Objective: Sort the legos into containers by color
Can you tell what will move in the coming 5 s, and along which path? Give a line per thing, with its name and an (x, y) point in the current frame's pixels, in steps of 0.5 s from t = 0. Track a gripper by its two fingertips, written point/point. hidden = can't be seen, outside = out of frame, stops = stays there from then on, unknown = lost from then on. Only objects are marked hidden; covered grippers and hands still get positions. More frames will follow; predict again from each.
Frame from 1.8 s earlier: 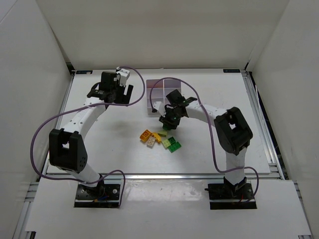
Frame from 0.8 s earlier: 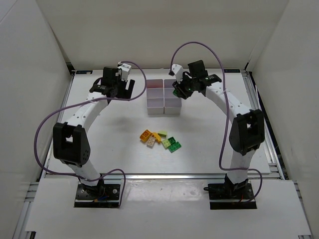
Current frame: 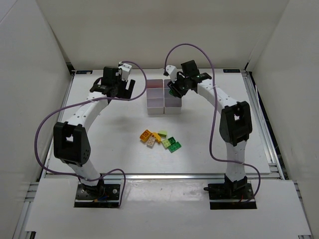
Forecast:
dark green lego brick: (172, 93) hidden hidden hidden (177, 97) (177, 97) (177, 97) hidden hidden hidden hidden
small dark green lego brick: (171, 141) (171, 141) (171, 141) (171, 141) (171, 141) (171, 141) (171, 139) (172, 110) (171, 97) (171, 95) hidden
robot's left gripper: (116, 89)/(130, 95) (116, 89)/(130, 95) (117, 91)/(132, 96) (117, 92)/(131, 98) (115, 93)/(129, 99) (105, 93)/(120, 96) (105, 93)/(120, 97) (106, 94)/(121, 97) (108, 92)/(123, 95) stops
robot's right gripper: (174, 95)/(177, 90) (174, 99)/(180, 91) (179, 141)/(178, 130) (171, 144)/(168, 134) (171, 143)/(169, 133) (173, 145)/(171, 136) (171, 141)/(170, 136) (174, 117)/(175, 111) (172, 98)/(174, 93) (172, 97)/(174, 93) (172, 97)/(176, 90)

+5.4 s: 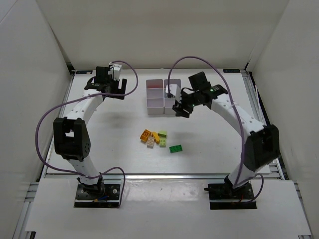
long dark green lego brick: (175, 149) (175, 149) (175, 149) (175, 149) (175, 147) (175, 115) (173, 97) stops
robot's left gripper: (109, 92)/(124, 95) (110, 95)/(124, 98) (109, 94)/(123, 98) (109, 94)/(123, 98) (109, 94)/(123, 98) (109, 94)/(124, 97) (109, 92)/(124, 96) (109, 92)/(124, 96) (109, 92)/(124, 96) (112, 95)/(126, 99) (131, 116)/(142, 121)
robot's right gripper: (176, 116)/(177, 106) (176, 152)/(174, 142) (174, 151)/(173, 141) (175, 152)/(173, 144) (174, 149)/(173, 144) (172, 113)/(173, 108) (172, 98)/(173, 94) (170, 94)/(172, 90) (170, 93)/(172, 87) (171, 92)/(175, 83) (192, 94)/(204, 87)

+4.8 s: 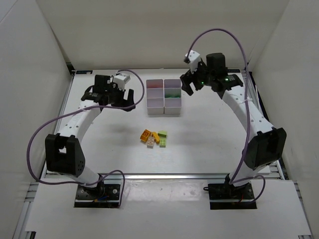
large orange lego piece: (146, 135) (146, 135) (146, 135) (145, 130) hidden (163, 133) (163, 134) (162, 134) (163, 134) (164, 134) (163, 122)
lime green sloped lego brick: (162, 134) (162, 134) (162, 134) (162, 134) (162, 134) (170, 138) (176, 140) stops
robot's left gripper: (123, 102)/(135, 107) (136, 128)/(148, 134) (137, 130)/(149, 135) (142, 132)/(148, 134) (150, 102)/(156, 106) (154, 91)/(156, 94) (145, 102)/(155, 113) (113, 92)/(128, 94) (107, 89)/(123, 91) stops
robot's right gripper: (182, 88)/(194, 77) (193, 97)/(205, 90) (193, 97)/(205, 90) (193, 97)/(205, 91) (192, 98)/(203, 92) (192, 99)/(203, 92) (185, 108)/(192, 98) (162, 133)/(167, 121) (161, 135)/(168, 125) (161, 135)/(164, 130) (161, 128)/(164, 122)

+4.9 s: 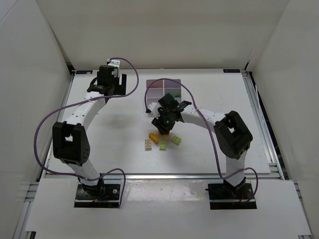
large orange lego piece: (164, 132) (159, 90) hidden hidden hidden hidden (158, 93) stops
robot's left gripper: (106, 88)/(122, 89) (106, 88)/(122, 90) (107, 89)/(122, 91) (107, 89)/(122, 91) (107, 89)/(122, 91) (107, 88)/(123, 90) (108, 91)/(123, 93) (120, 94)/(133, 98) (119, 93)/(133, 97) (118, 93)/(131, 97) (116, 93)/(130, 97)
robot's right gripper: (162, 133)/(165, 127) (158, 91)/(162, 84) (156, 94)/(159, 88) (156, 92)/(159, 85) (156, 93)/(159, 85) (155, 94)/(160, 84) (160, 89)/(167, 78) (168, 91)/(175, 83) (160, 96)/(167, 87) (158, 95)/(166, 85) (154, 95)/(161, 85)

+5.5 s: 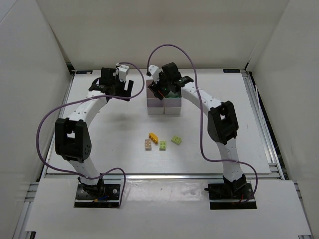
large orange lego piece: (159, 93) (152, 93) (153, 96) (154, 97) (154, 98) (154, 98) (154, 98) (154, 98) (154, 98) hidden (154, 98)
yellow curved lego piece: (154, 138) (154, 138) (154, 138) (154, 138) (154, 138) (154, 138) (154, 138) (154, 138) (155, 137) (157, 112) (154, 91)
robot's left gripper: (116, 92)/(130, 96) (116, 92)/(130, 96) (116, 93)/(130, 97) (141, 107)/(147, 116) (159, 125)/(155, 137) (159, 127)/(153, 138) (159, 130)/(154, 139) (159, 133)/(154, 140) (156, 138)/(155, 139) (160, 116)/(159, 120) (152, 89)/(153, 92)
robot's right gripper: (155, 96)/(161, 87) (156, 93)/(157, 92) (154, 96)/(161, 87) (184, 76)/(195, 69) (214, 91)/(225, 90) (212, 91)/(222, 89) (211, 90)/(221, 89) (211, 91)/(221, 90) (211, 91)/(221, 90) (210, 91)/(220, 89) (209, 89)/(219, 87)

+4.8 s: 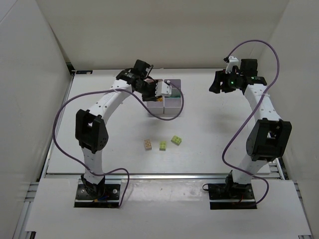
yellow curved lego piece: (158, 99) (154, 89) (155, 89) (156, 92) (155, 96) stops
robot's left gripper: (157, 97)/(157, 101) (151, 89)/(151, 92) (153, 88)/(153, 91) (156, 90)/(156, 93) (155, 86)/(157, 95) (134, 62)/(144, 68) (114, 77)/(129, 79) (112, 80)/(127, 82) (111, 78)/(126, 81) (111, 84)/(126, 86) (111, 83)/(126, 85)
robot's right gripper: (210, 89)/(220, 88) (209, 89)/(219, 88) (209, 90)/(218, 88) (209, 90)/(218, 88) (206, 90)/(216, 88) (174, 118)/(180, 110) (173, 136)/(179, 127) (174, 141)/(179, 131) (175, 142)/(179, 135) (176, 140)/(178, 136) (168, 110)/(171, 105)

